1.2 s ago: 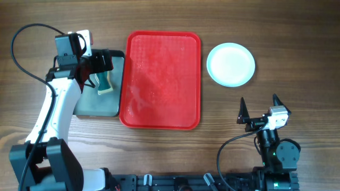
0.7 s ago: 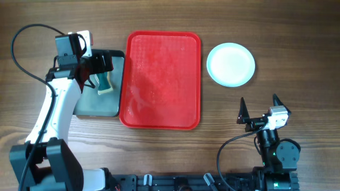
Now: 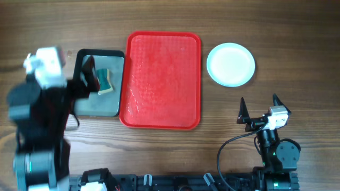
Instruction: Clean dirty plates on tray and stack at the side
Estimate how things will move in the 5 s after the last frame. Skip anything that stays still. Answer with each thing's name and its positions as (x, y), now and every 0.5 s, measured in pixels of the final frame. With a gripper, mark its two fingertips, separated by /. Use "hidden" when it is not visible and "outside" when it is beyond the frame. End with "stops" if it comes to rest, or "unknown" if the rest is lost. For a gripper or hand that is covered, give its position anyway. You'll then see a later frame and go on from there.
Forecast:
robot's left gripper: (54, 62)/(91, 60) (67, 103)/(101, 102) (62, 93)/(100, 96) (74, 95)/(100, 93) (84, 104)/(107, 98) (80, 102)/(109, 100) stops

